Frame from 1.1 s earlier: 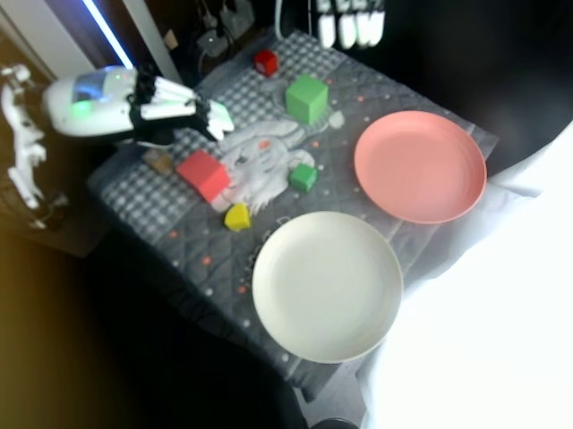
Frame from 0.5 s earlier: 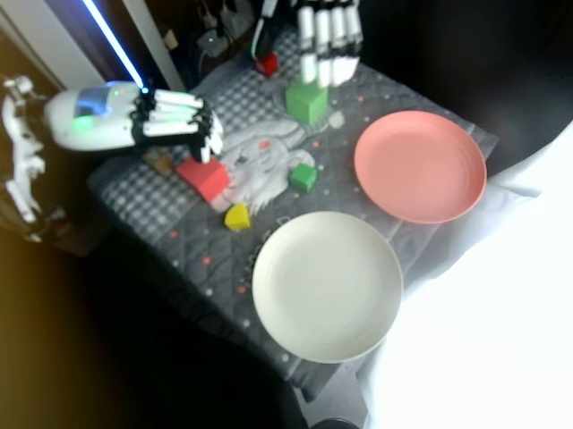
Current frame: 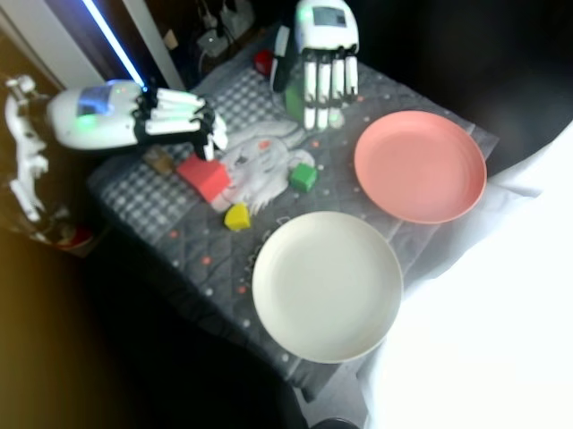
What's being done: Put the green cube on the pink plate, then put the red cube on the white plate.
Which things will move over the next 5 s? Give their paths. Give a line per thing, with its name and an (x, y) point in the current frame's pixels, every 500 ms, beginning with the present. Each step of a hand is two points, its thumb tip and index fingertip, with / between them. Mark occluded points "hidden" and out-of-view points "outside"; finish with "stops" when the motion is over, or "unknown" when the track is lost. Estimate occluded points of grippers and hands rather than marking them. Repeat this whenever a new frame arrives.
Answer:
large green cube: (306, 99) (315, 97) (347, 83) (401, 81) (430, 113) (416, 146) (405, 162) stops
large red cube: (203, 175) (203, 175) (203, 175) (203, 175) (203, 175) (203, 175) (203, 175) (203, 175) (204, 176) (206, 178) (222, 169)
left robot hand: (192, 137)/(224, 139) (193, 137)/(225, 141) (194, 138)/(225, 143) (197, 139)/(227, 145) (200, 142)/(229, 149) (201, 146)/(232, 153) (202, 147)/(234, 153) (203, 152)/(238, 161) (203, 158)/(237, 166) (202, 161)/(233, 168) (217, 151)/(248, 158)
right robot hand: (276, 90)/(310, 128) (294, 93)/(319, 122) (323, 89)/(355, 103) (371, 90)/(415, 99) (397, 121)/(444, 136) (385, 143)/(450, 171) (370, 136)/(470, 171) (352, 92)/(463, 106) (340, 55)/(444, 45) (334, 36)/(428, 7) (330, 37)/(419, 9)

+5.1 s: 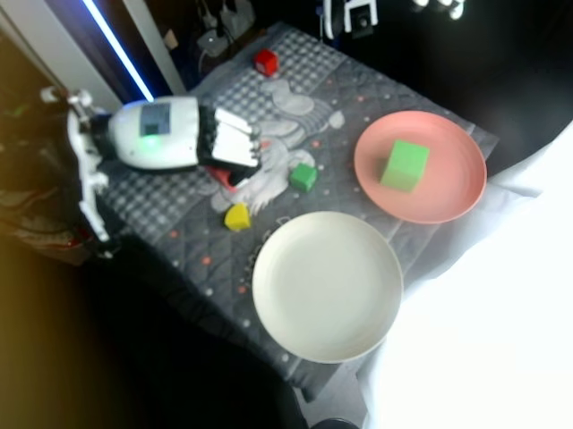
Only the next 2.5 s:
large red cube: (226, 167) (255, 193) (292, 243) (309, 277) (324, 278) (330, 263)
left robot hand: (220, 149)/(252, 156) (250, 172)/(285, 178) (291, 219)/(332, 227) (311, 248)/(358, 251) (319, 244)/(367, 249) (325, 229)/(375, 239)

